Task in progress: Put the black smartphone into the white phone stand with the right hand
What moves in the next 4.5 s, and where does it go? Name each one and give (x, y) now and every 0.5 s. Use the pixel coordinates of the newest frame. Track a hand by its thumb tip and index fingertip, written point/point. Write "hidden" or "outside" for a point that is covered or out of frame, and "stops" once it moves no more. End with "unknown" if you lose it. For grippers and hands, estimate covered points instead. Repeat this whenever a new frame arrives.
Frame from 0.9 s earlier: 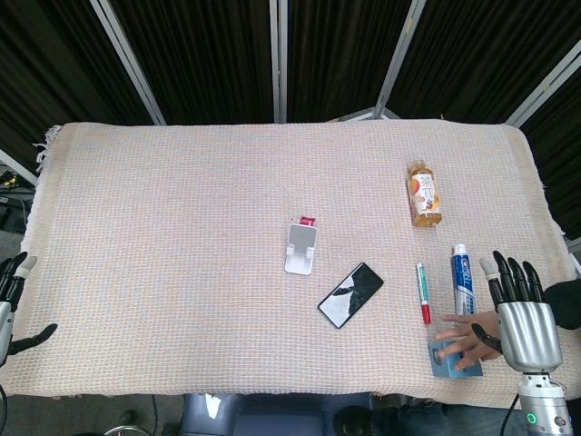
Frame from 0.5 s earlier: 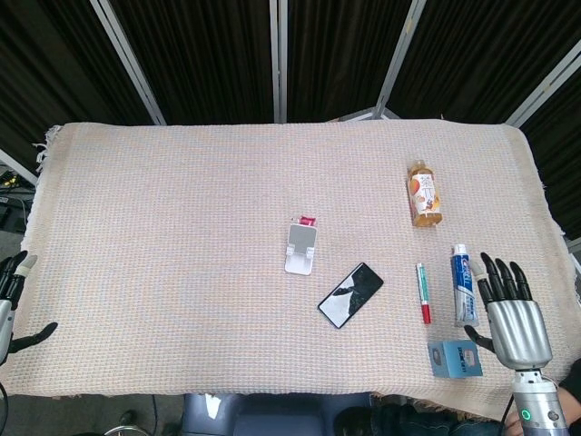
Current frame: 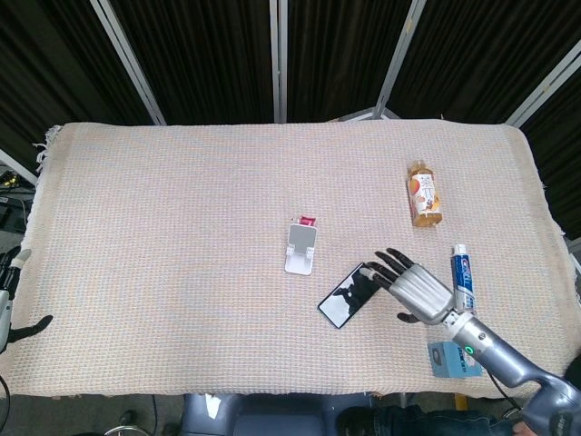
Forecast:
black smartphone: (350, 295) (350, 295) (350, 295) (355, 299) (344, 258) (318, 219) (304, 225) stops
left robot hand: (52, 317)/(30, 251) (48, 316)/(25, 252) (50, 315)/(28, 251) (50, 315)/(28, 252) (49, 315)/(26, 250) (45, 314)/(21, 250) (41, 314)/(17, 251) (43, 314)/(20, 251) stops
right robot hand: (398, 316)/(360, 270) (371, 315)/(331, 288) (367, 308)/(330, 287) (367, 309)/(336, 292) (351, 278)/(322, 258) (334, 220)/(305, 210) (322, 225)/(290, 215) (325, 227)/(293, 218) (324, 228)/(274, 223) (336, 225)/(277, 221)

